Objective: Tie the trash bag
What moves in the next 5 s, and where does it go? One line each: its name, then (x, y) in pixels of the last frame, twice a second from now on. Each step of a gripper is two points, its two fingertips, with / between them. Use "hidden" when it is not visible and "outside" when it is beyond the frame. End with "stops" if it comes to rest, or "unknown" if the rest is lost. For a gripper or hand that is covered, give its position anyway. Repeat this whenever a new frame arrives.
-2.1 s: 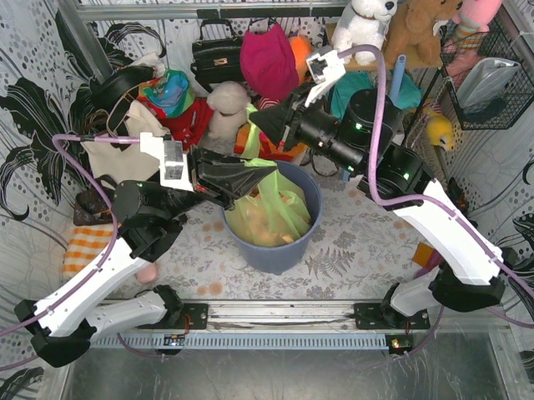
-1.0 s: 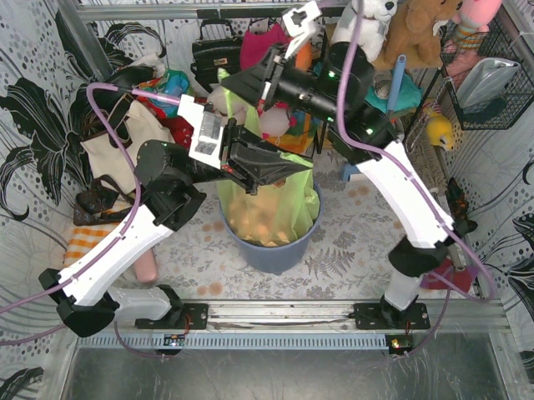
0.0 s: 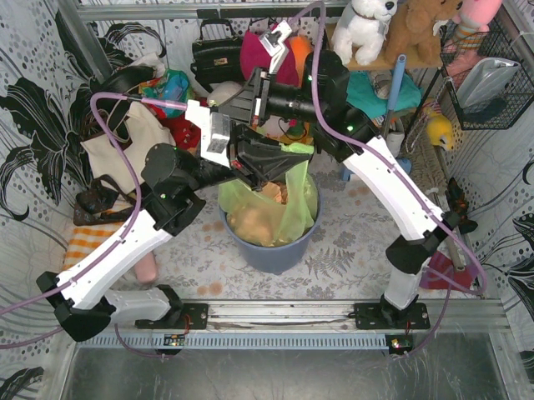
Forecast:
green trash bag: (266, 192) (269, 187) stops
robot's left gripper: (307, 148)/(308, 151) (256, 111)/(269, 143) (227, 118)/(248, 142) (236, 121)/(255, 144) (232, 120)/(248, 146) (235, 107)/(247, 128) (246, 114)/(248, 121) (246, 121)/(246, 122) (246, 121)/(246, 121) (246, 120)/(246, 121) (233, 121)/(233, 121)
robot's right gripper: (215, 108)/(215, 108) (229, 96)/(229, 96) (233, 97)/(233, 97) (234, 100)/(234, 100) (236, 102)/(236, 102) (236, 110)/(236, 110) (237, 112)/(237, 112) (262, 119)/(269, 106) (336, 145)/(348, 127) (315, 134)/(315, 134) (302, 98)/(302, 98)

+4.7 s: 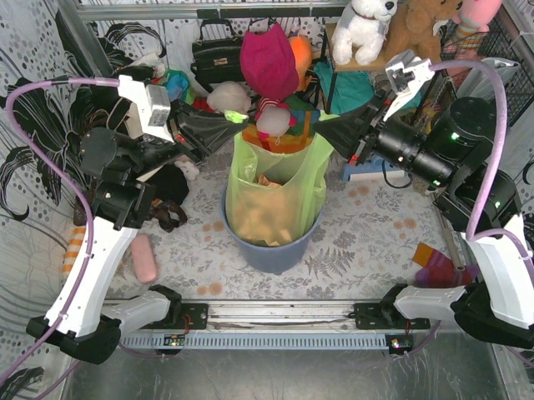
green trash bag: (277, 185) (269, 188) (266, 192) stops
robot's left gripper: (244, 120)/(244, 120) (223, 127)/(223, 127) (214, 127)/(226, 147) (179, 104)/(194, 137) (243, 156)/(237, 181) (241, 161)/(236, 193) (309, 195)/(313, 227) (305, 182)/(320, 205) (298, 164)/(317, 185) (288, 137)/(315, 153) (280, 122)/(313, 139)
robot's right gripper: (315, 123)/(315, 123) (292, 86)/(292, 86) (296, 108)/(296, 108) (297, 106)/(303, 101) (299, 109)/(308, 102) (303, 108)/(312, 101) (306, 106)/(314, 100) (303, 109)/(315, 98) (308, 103)/(308, 103) (305, 116)/(305, 116) (302, 124)/(302, 124)

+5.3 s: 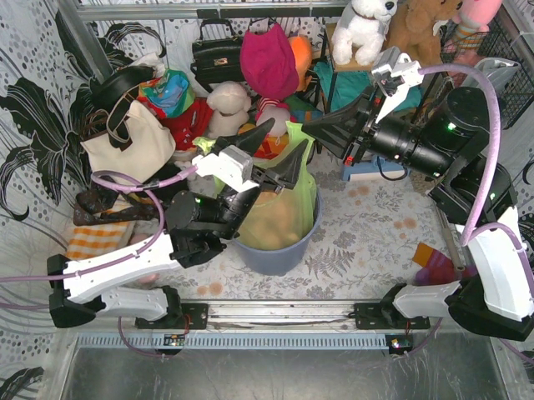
green trash bag: (267, 194) (267, 194) (267, 196) (267, 201) (267, 208) stops
robot's left gripper: (273, 119)/(306, 139) (290, 118)/(319, 144) (301, 124)/(316, 137) (313, 141)/(313, 141) (318, 171)/(318, 171) (323, 189)/(323, 189) (321, 191)/(321, 191) (317, 190)/(317, 190) (282, 180)/(282, 180) (273, 174)/(273, 174) (267, 169)/(267, 169)
robot's right gripper: (304, 125)/(304, 125) (303, 126)/(303, 126) (302, 130)/(302, 130) (295, 132)/(299, 123) (260, 128)/(267, 103) (237, 150)/(235, 117) (216, 150)/(215, 135) (214, 135)/(214, 135) (252, 129)/(252, 129) (275, 154)/(275, 154) (280, 176)/(282, 174)

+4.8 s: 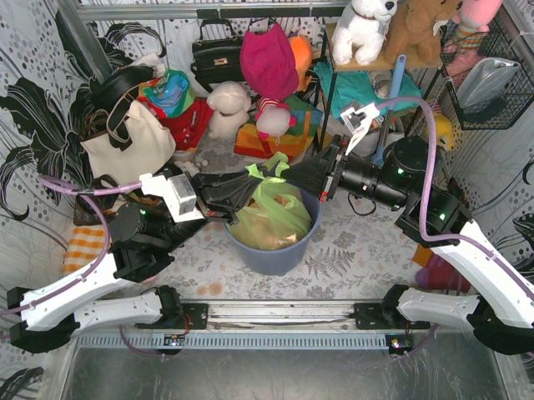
robot's right gripper: (282, 171)/(282, 171) (279, 162)/(286, 155) (276, 152)/(287, 146) (276, 148)/(285, 145) (280, 138)/(280, 138) (277, 135)/(277, 135) (281, 189)/(281, 189) (260, 212)/(260, 212) (245, 212)/(245, 212) (258, 200)/(258, 200) (269, 194)/(269, 194)

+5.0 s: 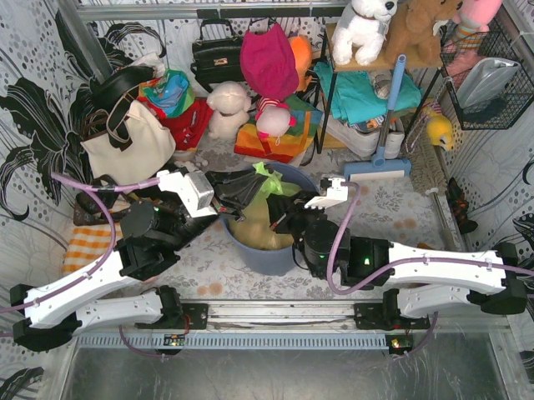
green trash bag: (267, 211) (267, 209) (268, 206) (267, 205) (265, 203) stops
robot's left gripper: (272, 168)/(272, 168) (276, 172)/(276, 172) (277, 173)/(279, 177) (228, 150)/(254, 176) (215, 158)/(242, 177) (215, 144)/(242, 171) (196, 129)/(215, 148) (235, 160)/(244, 177) (252, 181)/(253, 183) (261, 205)/(261, 206) (245, 179)/(254, 193)
robot's right gripper: (269, 194)/(269, 194) (278, 184)/(278, 184) (269, 181)/(269, 181) (271, 178)/(271, 178) (273, 171)/(273, 171) (267, 173)/(267, 173) (266, 175)/(266, 175) (264, 173)/(264, 173) (264, 174)/(264, 174) (270, 170)/(270, 170) (280, 166)/(280, 166)

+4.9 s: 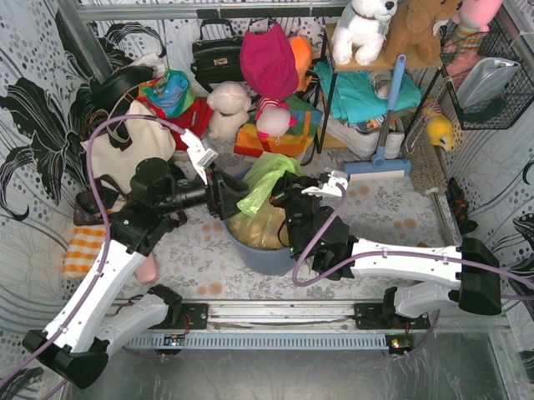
robot's left gripper: (249, 187)/(257, 202) (239, 140)/(258, 160) (255, 147)/(269, 167) (263, 174)/(263, 175) (260, 194)/(260, 195) (264, 209)/(264, 210) (261, 198)/(263, 206) (238, 185)/(246, 199) (199, 169)/(211, 178) (224, 161)/(234, 166) (236, 166)/(240, 169)
robot's right gripper: (280, 166)/(280, 166) (280, 167)/(280, 167) (279, 169)/(279, 169) (281, 165)/(281, 165) (275, 159)/(275, 159) (264, 154)/(264, 154) (239, 164)/(239, 164) (229, 173)/(229, 173) (230, 172)/(230, 172) (229, 174)/(231, 170) (231, 172)/(233, 169)

